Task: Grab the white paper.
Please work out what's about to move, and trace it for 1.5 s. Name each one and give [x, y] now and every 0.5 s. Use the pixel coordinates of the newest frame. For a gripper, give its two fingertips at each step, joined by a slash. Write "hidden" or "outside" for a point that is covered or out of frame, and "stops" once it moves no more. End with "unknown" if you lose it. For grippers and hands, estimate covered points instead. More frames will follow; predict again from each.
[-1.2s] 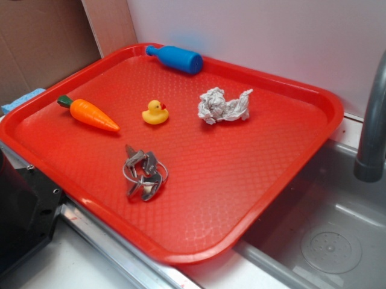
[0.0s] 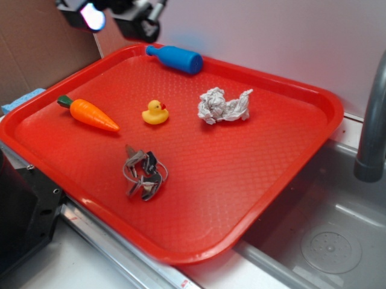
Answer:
robot's right gripper: [102, 33]/[145, 40] [158, 65]/[201, 76] [192, 99]/[231, 113] [208, 109]/[230, 116]

